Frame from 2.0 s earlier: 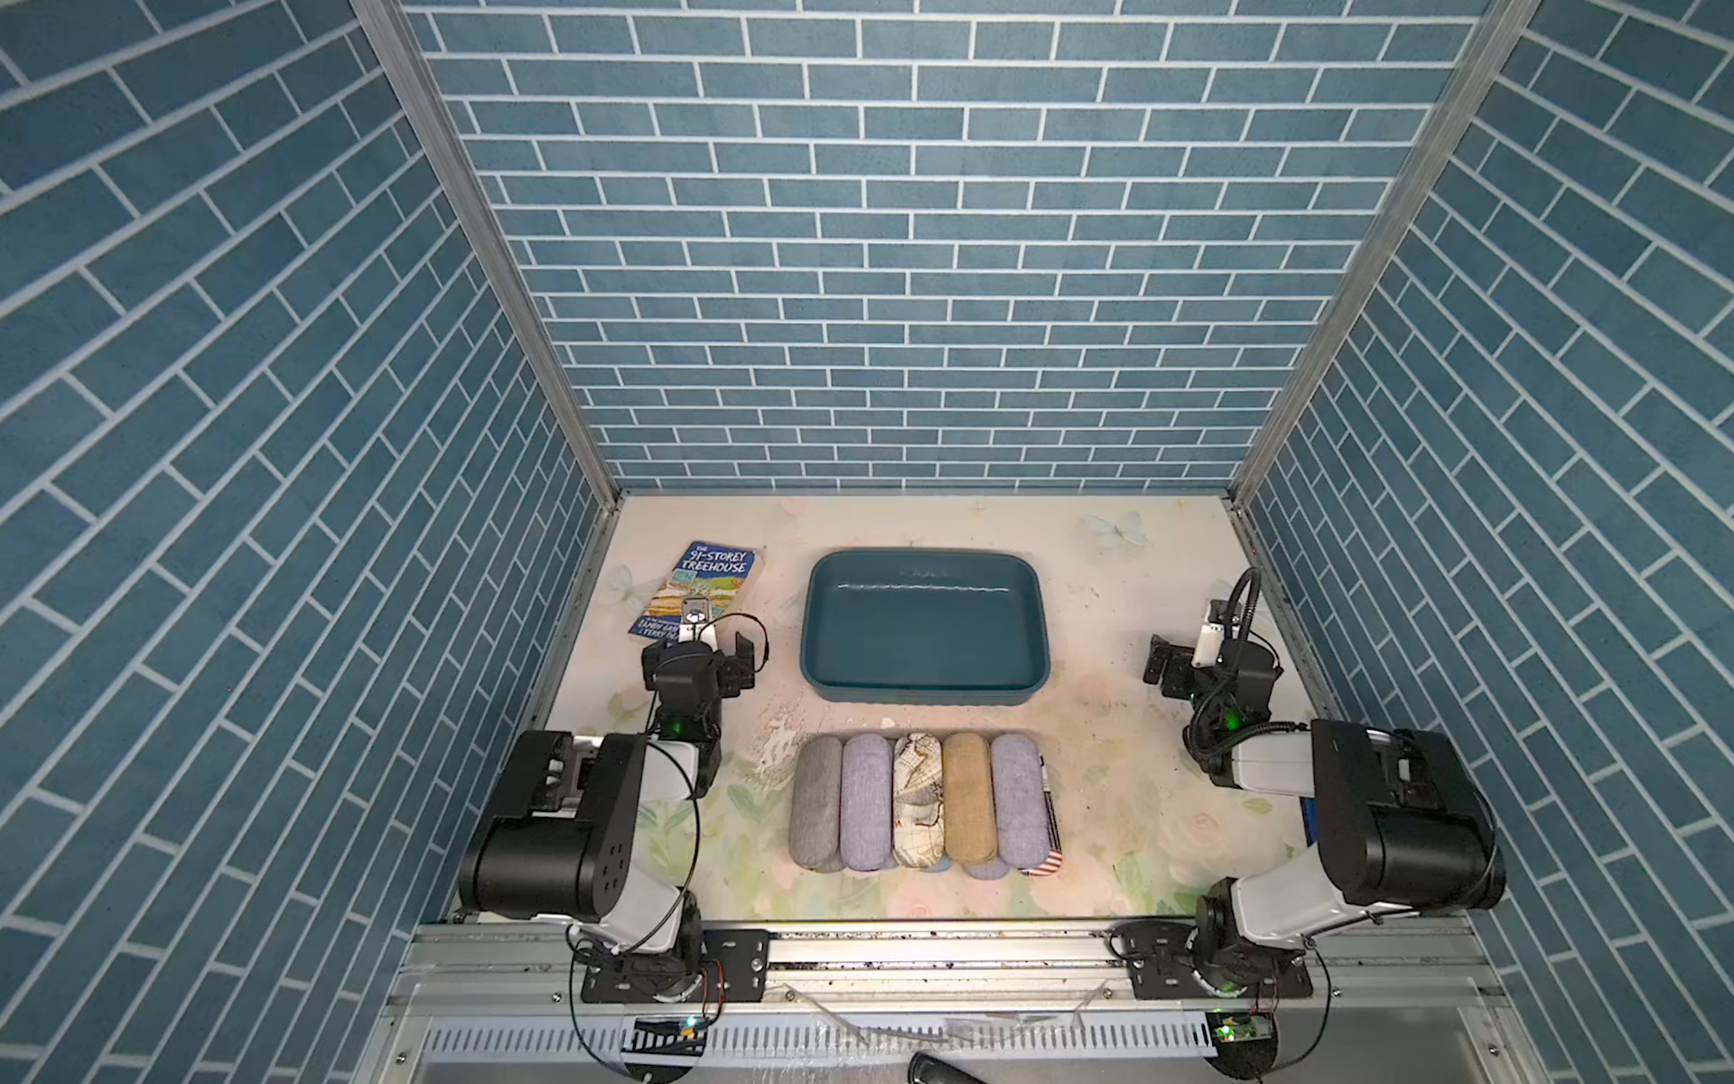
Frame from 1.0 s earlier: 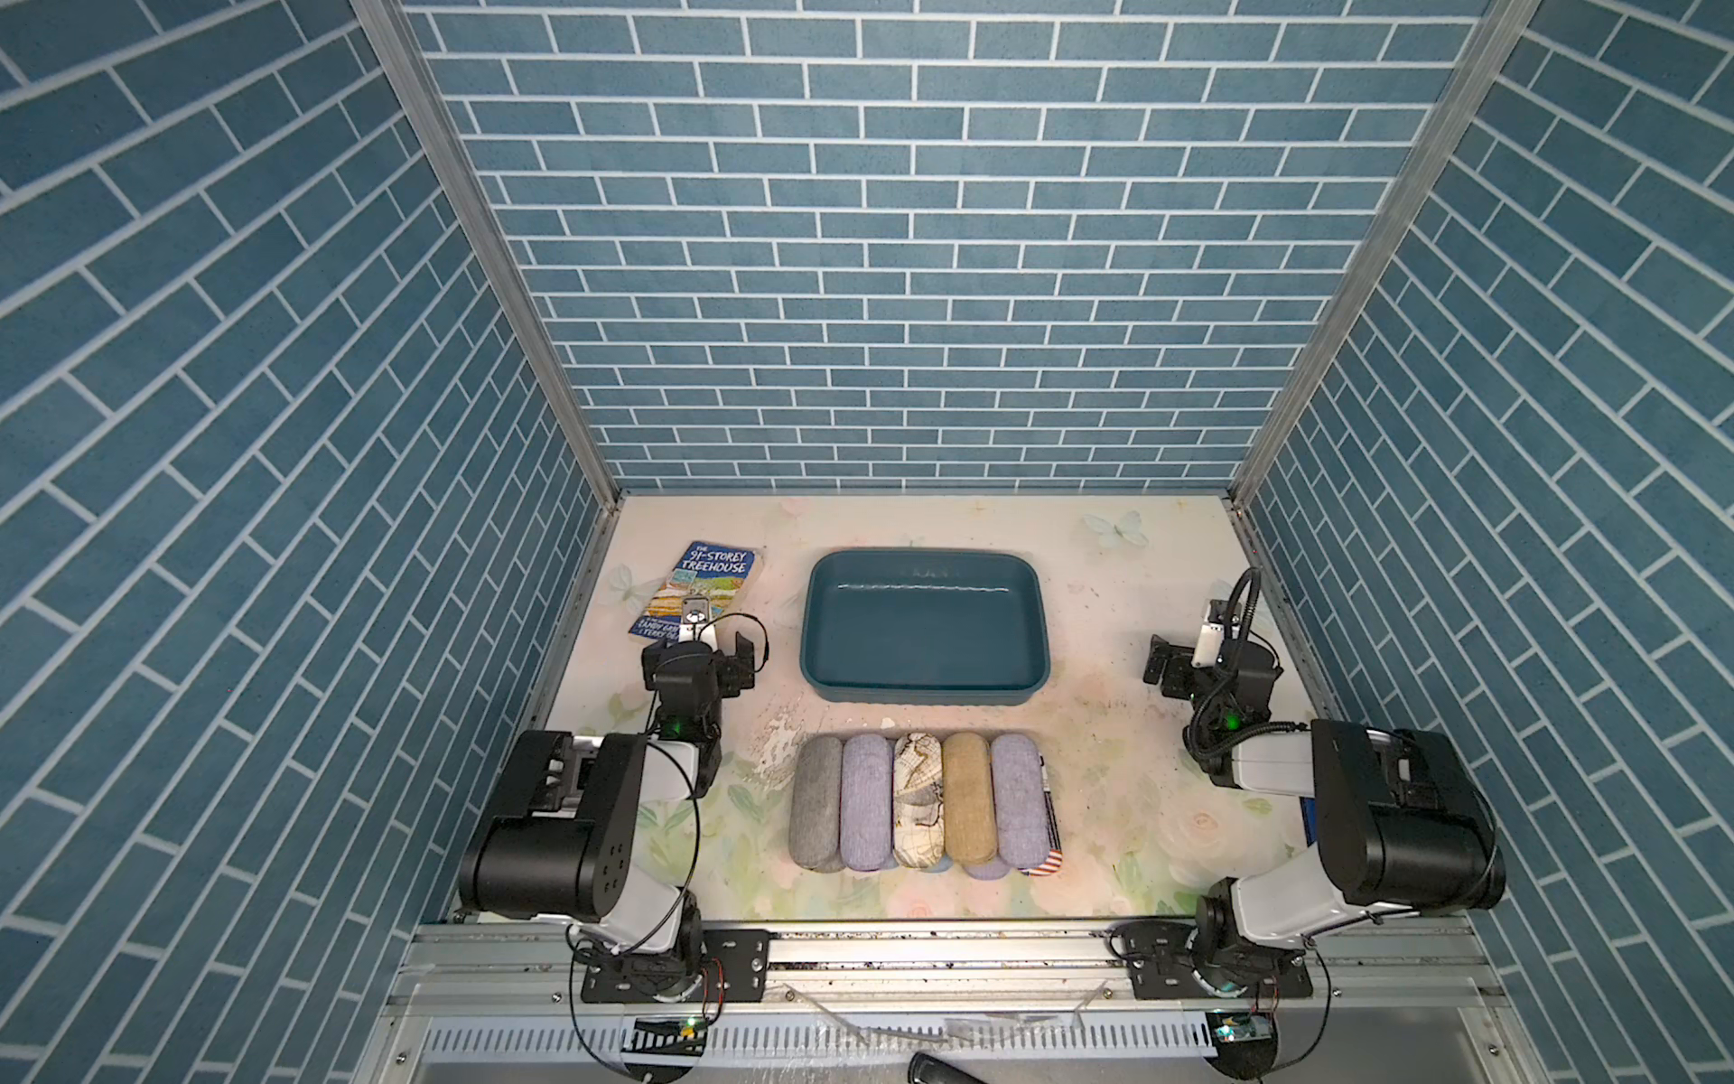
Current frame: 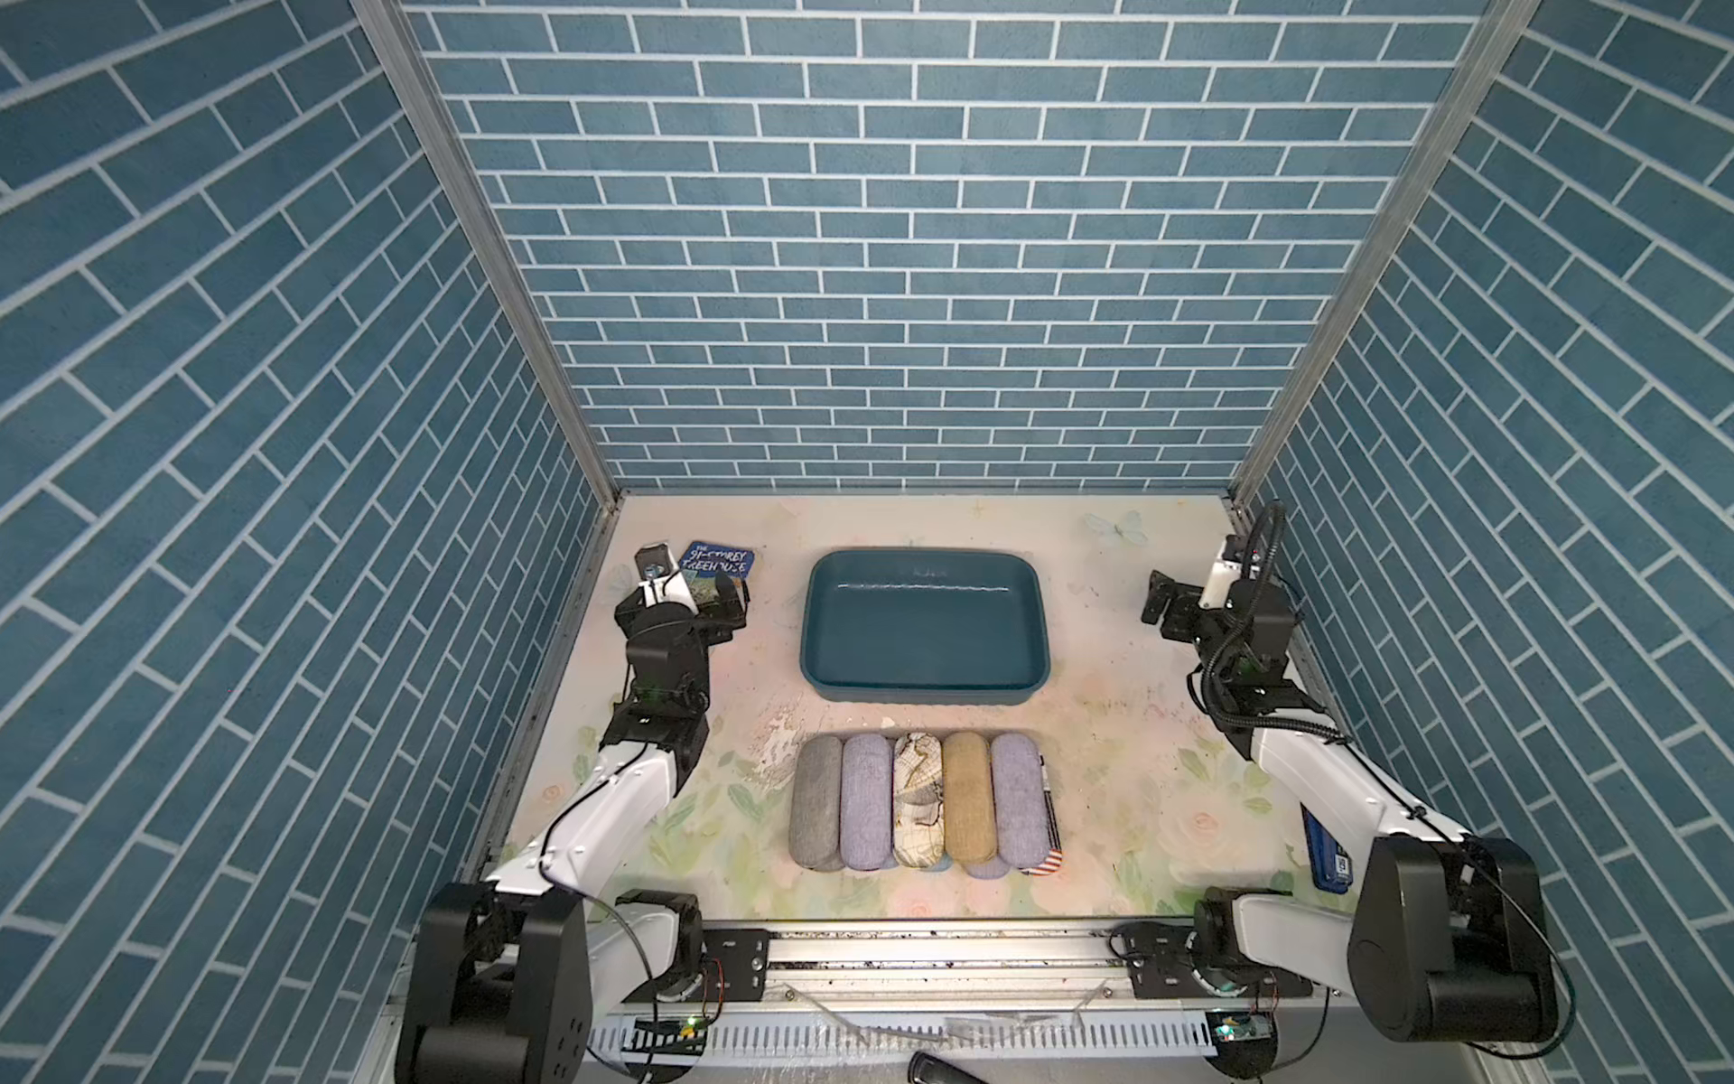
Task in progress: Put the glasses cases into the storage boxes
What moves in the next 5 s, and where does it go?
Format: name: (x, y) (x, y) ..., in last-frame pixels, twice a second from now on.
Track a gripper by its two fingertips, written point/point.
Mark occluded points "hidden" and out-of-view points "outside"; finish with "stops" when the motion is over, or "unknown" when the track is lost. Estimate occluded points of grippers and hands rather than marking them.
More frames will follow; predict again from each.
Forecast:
gray glasses case: (816, 799) (816, 799) (816, 799) (816, 799) (816, 799) (811, 799) (804, 797) (799, 721) (853, 618) (862, 612) (849, 624)
robot's left gripper: (650, 585)/(720, 570) (706, 650)/(769, 627) (763, 757)/(826, 746) (790, 791)/(848, 783) (789, 794)/(841, 789) (793, 787)/(843, 785) (795, 784)/(838, 782) (776, 705)/(825, 703) (830, 596)/(874, 602) (840, 590)/(879, 600) (828, 605)/(864, 615)
robot's right gripper: (1154, 575)/(1221, 589) (1073, 642)/(1133, 652) (1070, 690)/(1130, 700) (1070, 703)/(1129, 716) (1071, 714)/(1129, 727) stops

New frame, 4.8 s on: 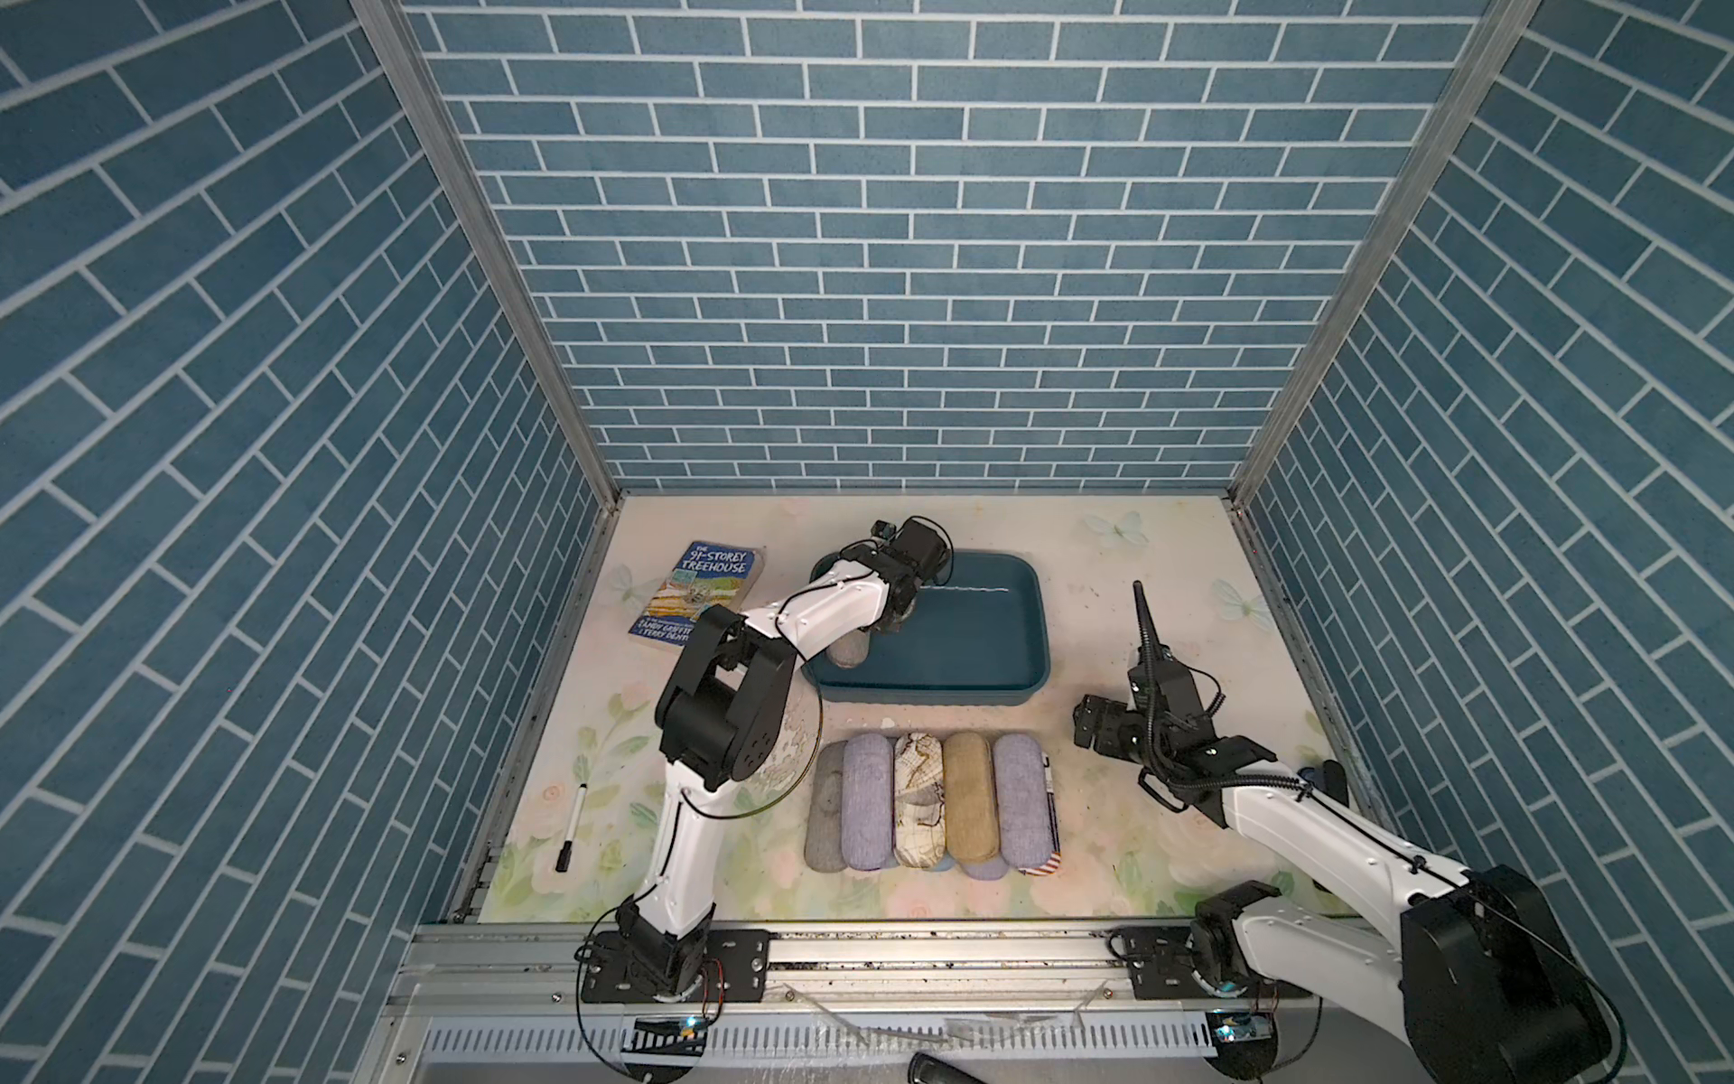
lavender glasses case: (1021, 799) (1021, 799) (1021, 799) (1021, 799) (1021, 799) (1021, 799) (1022, 800) (1027, 801) (1031, 802) (1034, 776) (983, 679)
robot's left gripper: (832, 599)/(869, 609) (821, 606)/(863, 617) (822, 593)/(870, 602) (818, 577)/(873, 577) (820, 618)/(874, 615) (821, 618)/(874, 615) (820, 620)/(874, 618) (820, 621)/(874, 619) (820, 623)/(874, 621) (815, 623)/(869, 620) (783, 631)/(837, 621)
robot's right gripper: (1076, 713)/(1134, 728) (1077, 715)/(1136, 730) (1081, 712)/(1140, 727) (1029, 740)/(1091, 733) (1003, 760)/(1060, 747) (994, 775)/(1051, 759) (994, 776)/(1048, 762) (995, 776)/(1040, 764) (998, 779)/(1043, 768) (1009, 753)/(1056, 743) (967, 648)/(1010, 644)

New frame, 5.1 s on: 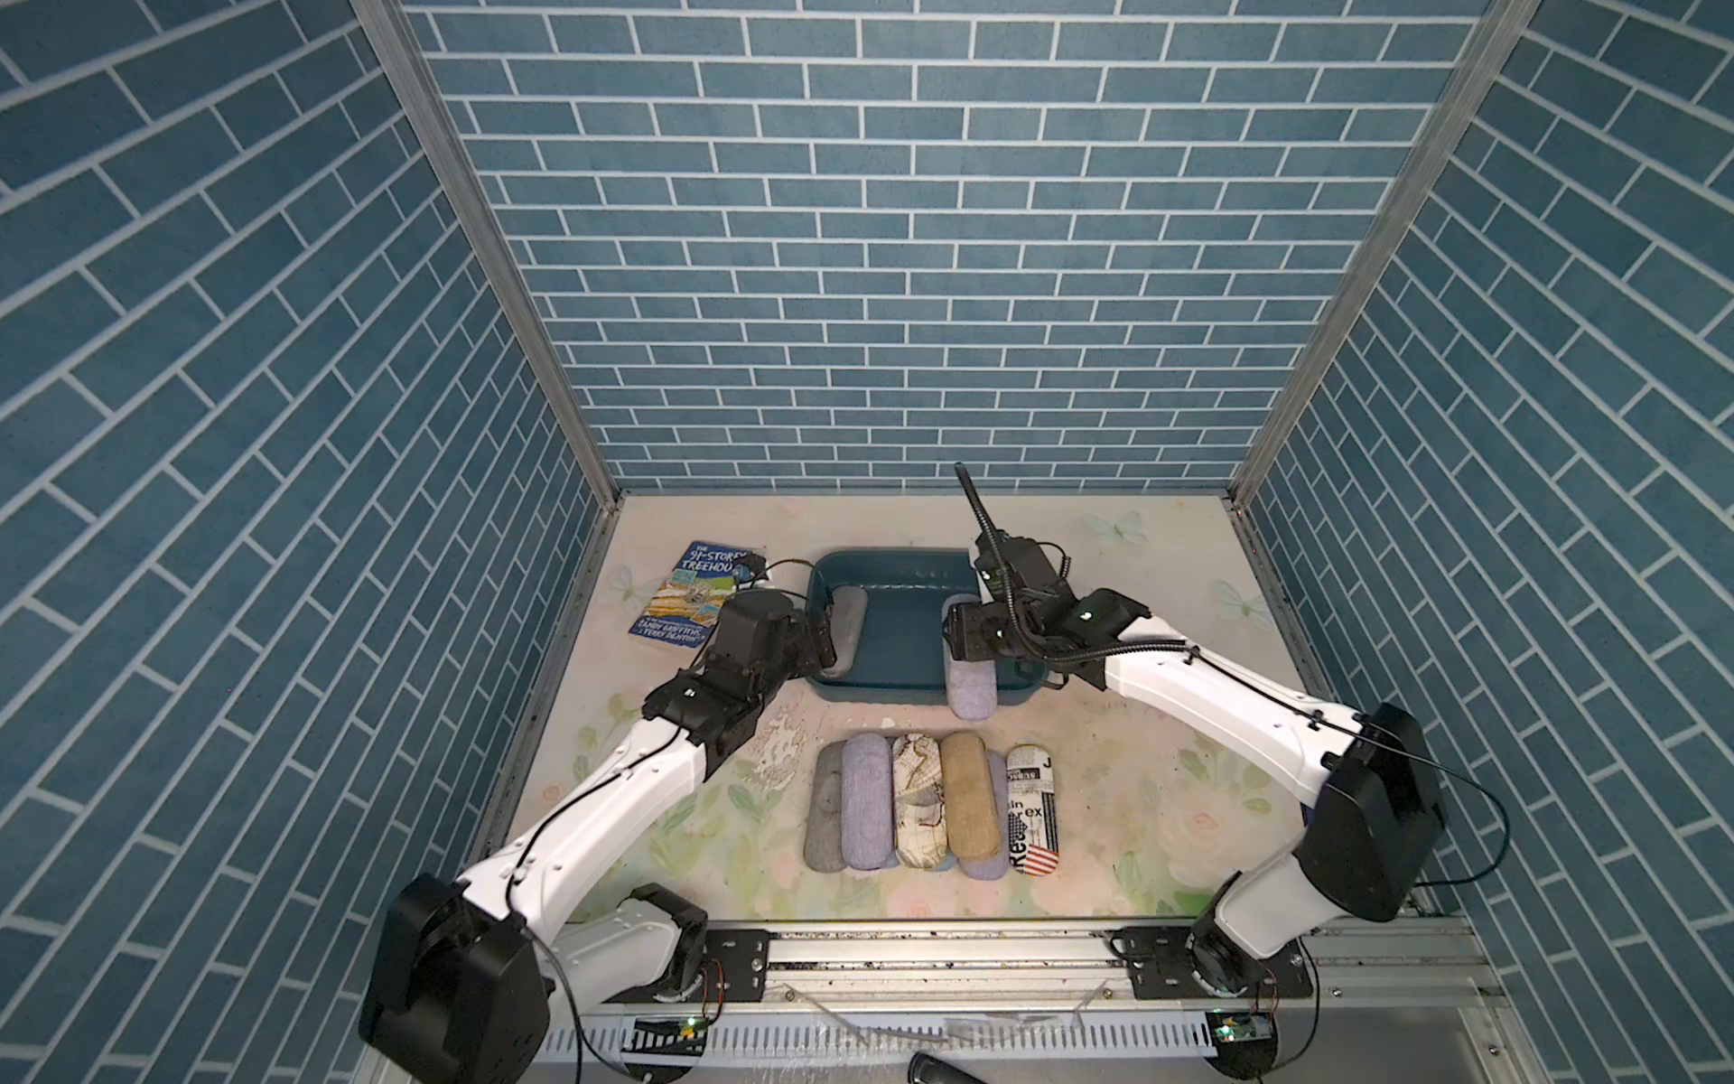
lavender glasses case: (970, 656) (929, 637) (899, 629) (888, 633) stops
lavender glasses case: (867, 799) (867, 799) (867, 799) (867, 799) (867, 799) (867, 799) (867, 799) (867, 799) (865, 799) (862, 794) (864, 740)
robot's left gripper: (774, 629)/(827, 619) (746, 633)/(801, 618) (749, 635)/(803, 620) (753, 638)/(806, 623) (755, 635)/(808, 621) (759, 635)/(812, 621) (816, 722)/(873, 723) (826, 763)/(884, 771) (835, 767)/(892, 775) (844, 766)/(890, 772) (845, 701)/(894, 707)
robot's right gripper: (946, 628)/(987, 624) (890, 587)/(926, 586) (880, 605)/(914, 606) (868, 609)/(902, 612) (860, 606)/(902, 609) (919, 604)/(966, 599) (979, 663)/(1029, 656) (984, 662)/(1033, 657) stops

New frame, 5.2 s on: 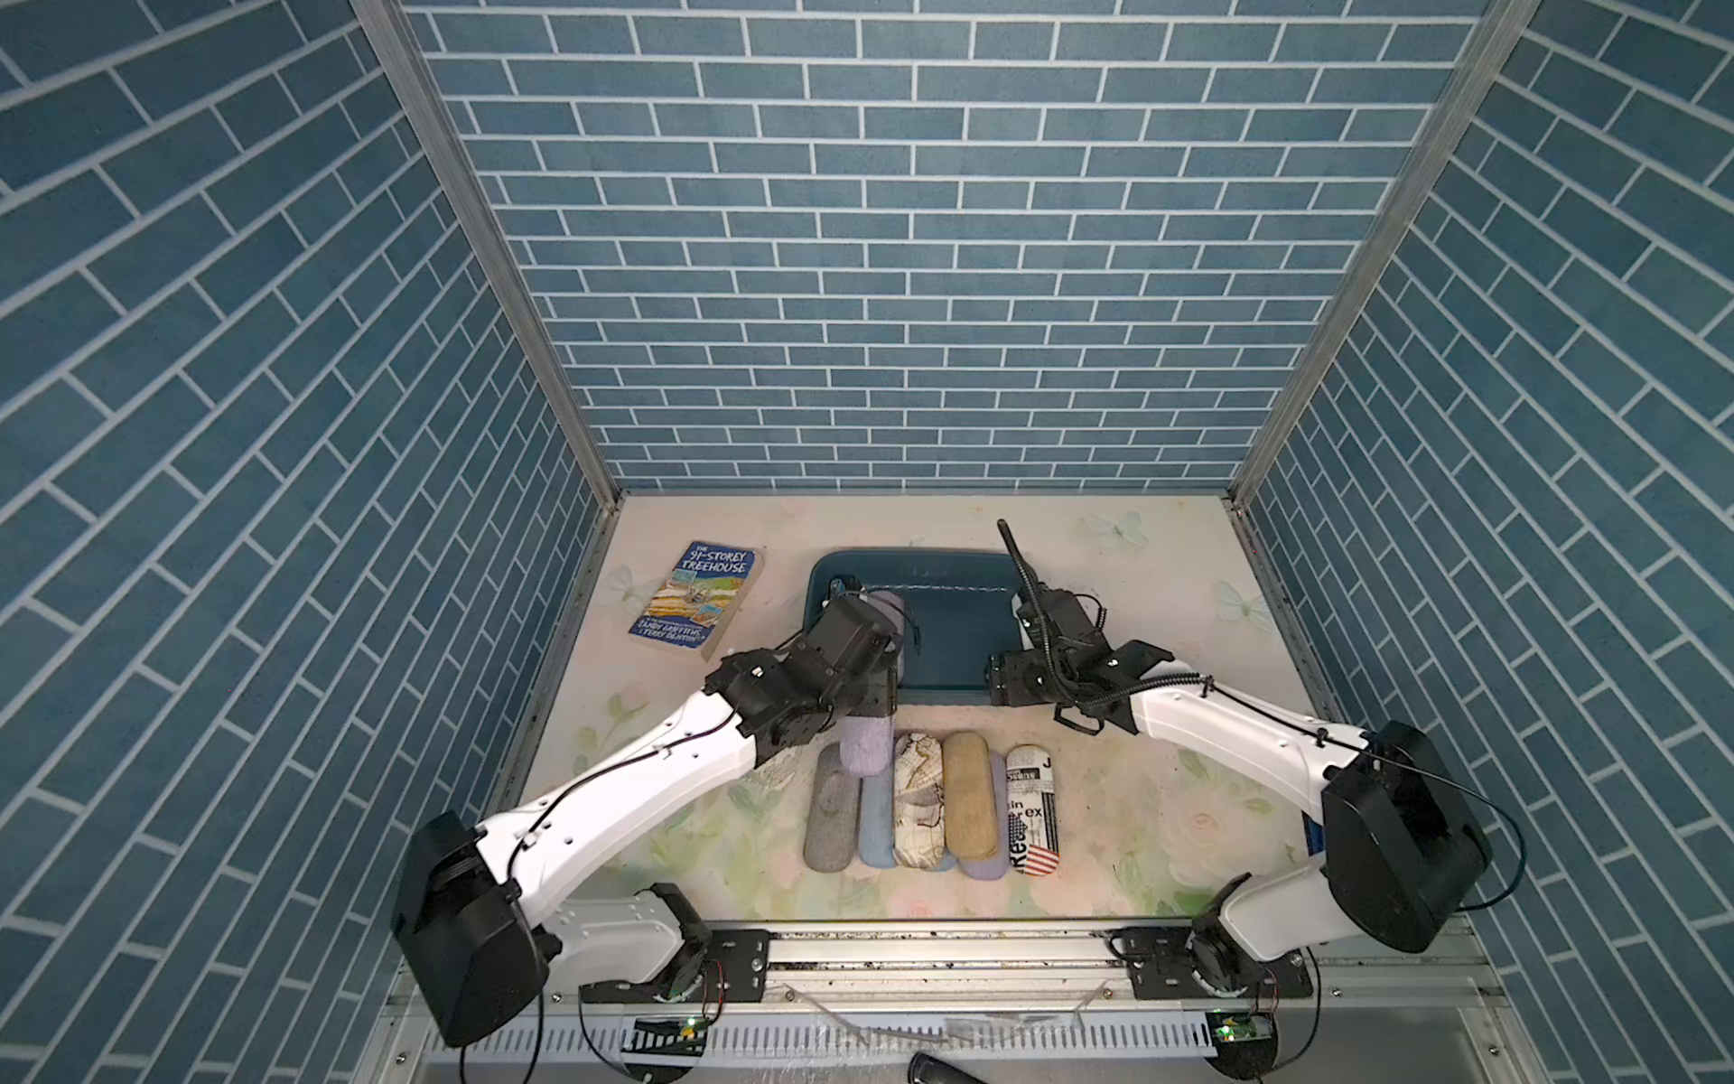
lavender glasses case: (867, 707) (918, 631) stops
robot's left gripper: (845, 672)/(893, 674) (895, 596)/(939, 596) (918, 591)/(958, 592) (906, 598)/(945, 601) (898, 602)/(939, 606) (894, 604)/(939, 607) (885, 581)/(934, 582) (856, 588)/(906, 586) stops
robot's right gripper: (988, 675)/(1036, 671) (1003, 672)/(1053, 671) (1009, 673)/(1059, 673) (1014, 675)/(1064, 675) (1015, 678)/(1065, 680) (1016, 677)/(1065, 679) (992, 703)/(1038, 699) (961, 758)/(1006, 747) (951, 782)/(995, 772) (946, 783)/(973, 777) (956, 781)/(977, 776)

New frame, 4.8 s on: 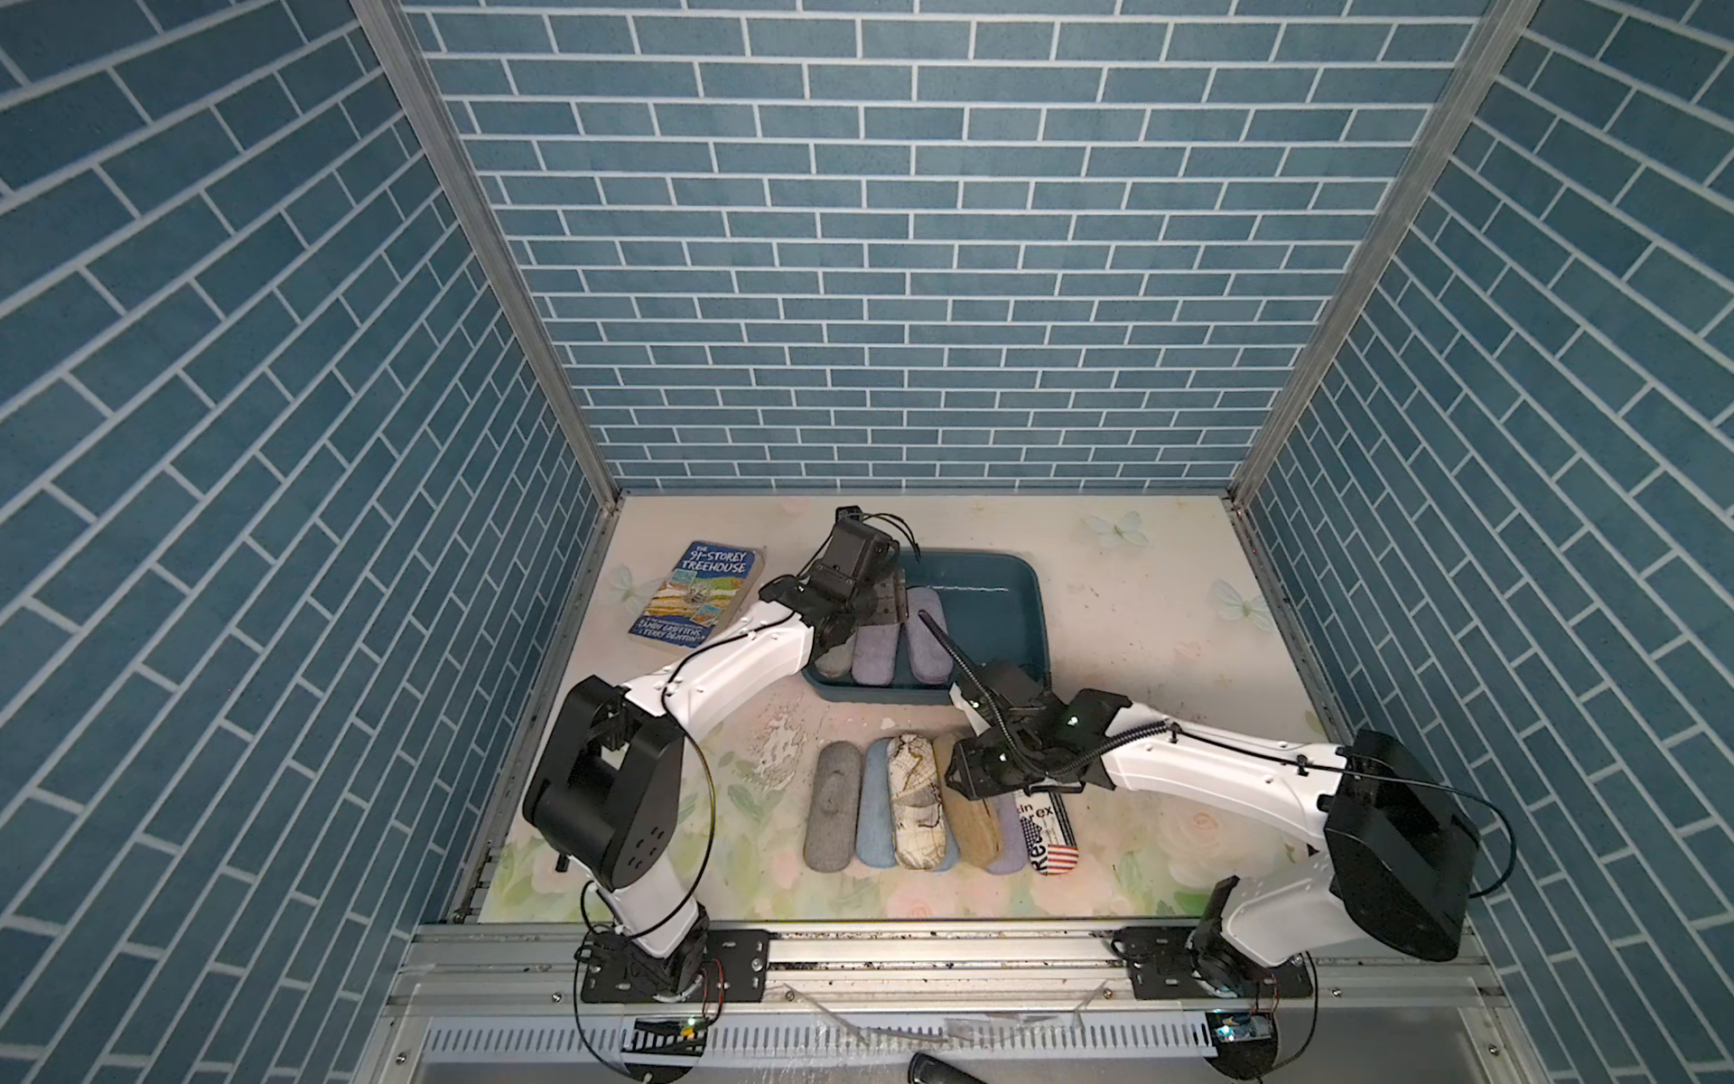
tan glasses case: (967, 797) (971, 728) (975, 659) (975, 618) (978, 621) (966, 624) (959, 626) (964, 634) stops
robot's left gripper: (848, 592)/(899, 588) (839, 593)/(889, 588) (824, 597)/(874, 590) (825, 603)/(875, 595) (828, 605)/(877, 597) (830, 604)/(879, 596) (831, 607)/(880, 599) (830, 606)/(879, 598) (825, 607)/(873, 599) (809, 608)/(858, 598) (805, 606)/(854, 595)
robot's right gripper: (949, 782)/(970, 777) (972, 745)/(993, 742) (965, 640)/(984, 640) (966, 600)/(984, 602) (967, 604)/(984, 607) (954, 607)/(971, 610) (946, 610)/(966, 614) (947, 613)/(979, 618) (962, 582)/(998, 582) (922, 732)/(969, 713) (905, 776)/(959, 752)

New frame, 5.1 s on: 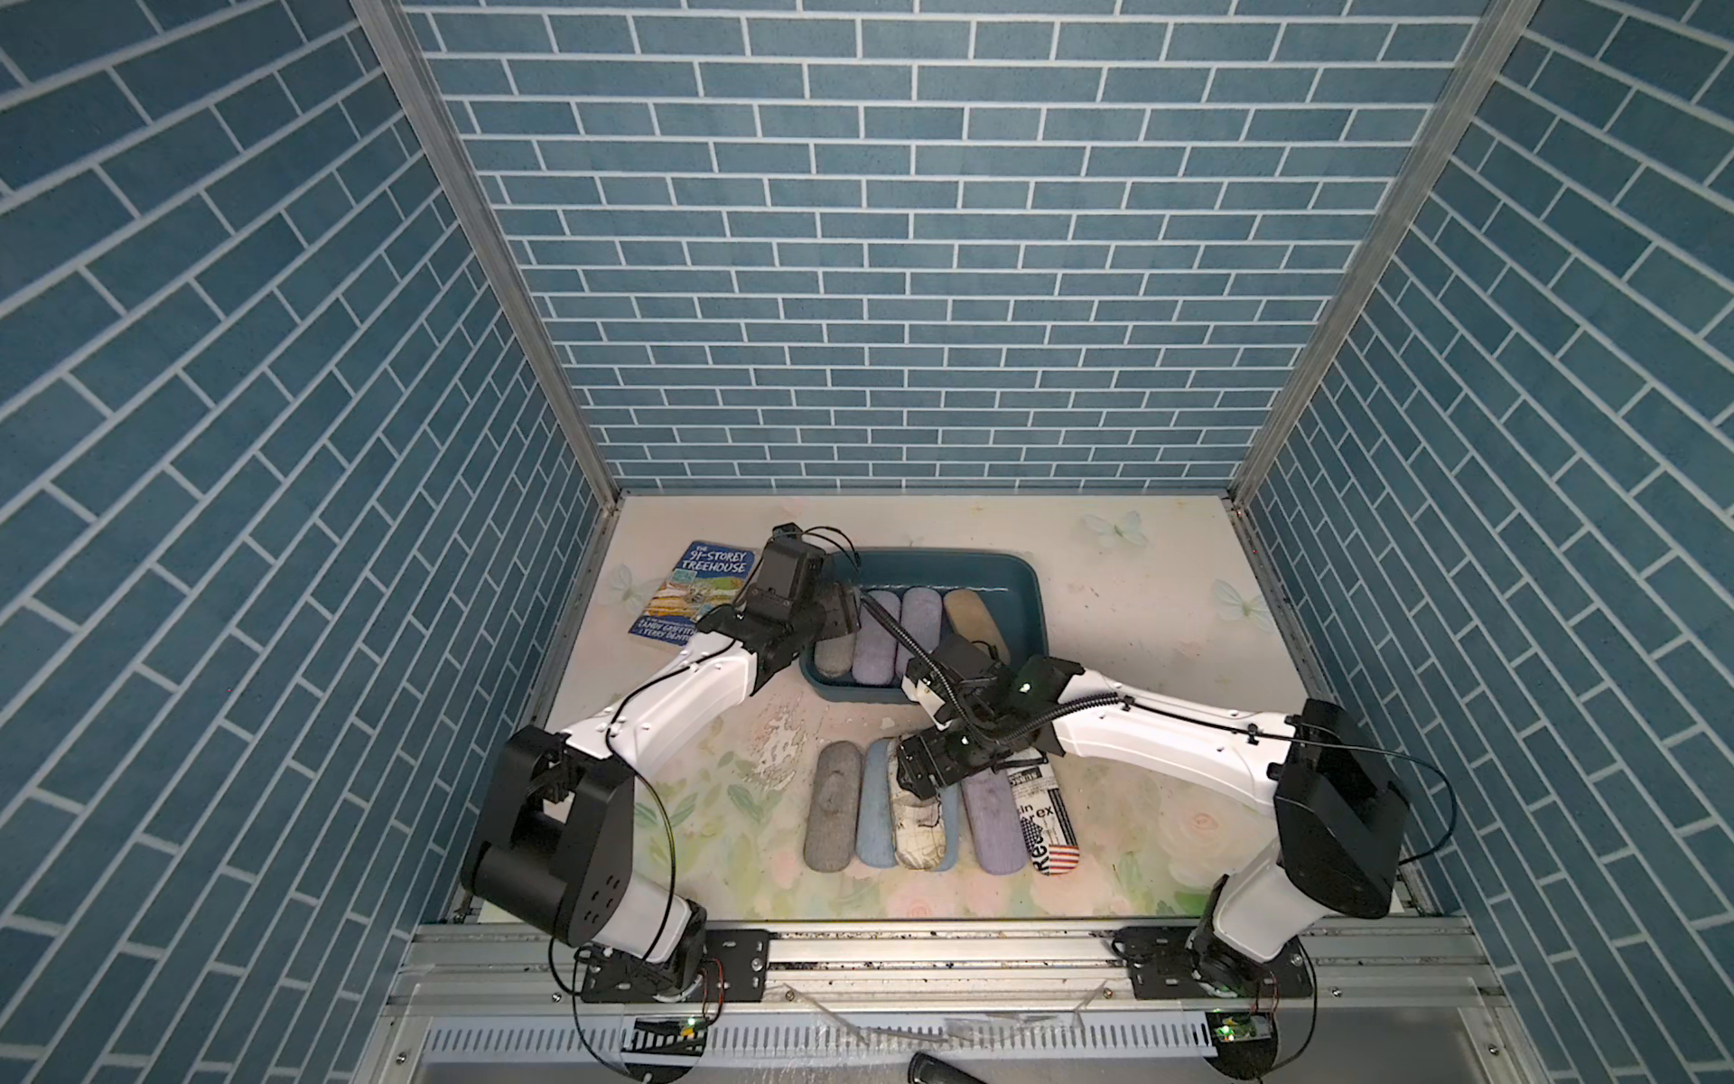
cream map-print glasses case: (916, 799) (917, 799) (920, 797) (925, 789) (948, 718) (967, 628) (988, 606) (1003, 601) stops
robot's left gripper: (804, 609)/(854, 599) (801, 609)/(850, 599) (784, 612)/(834, 599) (774, 609)/(824, 595) (767, 613)/(816, 598) (766, 619)/(815, 603) stops
robot's right gripper: (902, 781)/(955, 756) (883, 787)/(936, 761) (888, 803)/(927, 780) (895, 798)/(931, 776) (917, 728)/(955, 710) (941, 613)/(979, 600) (965, 598)/(1001, 585) (976, 584)/(1011, 568) (979, 596)/(1012, 579) stops

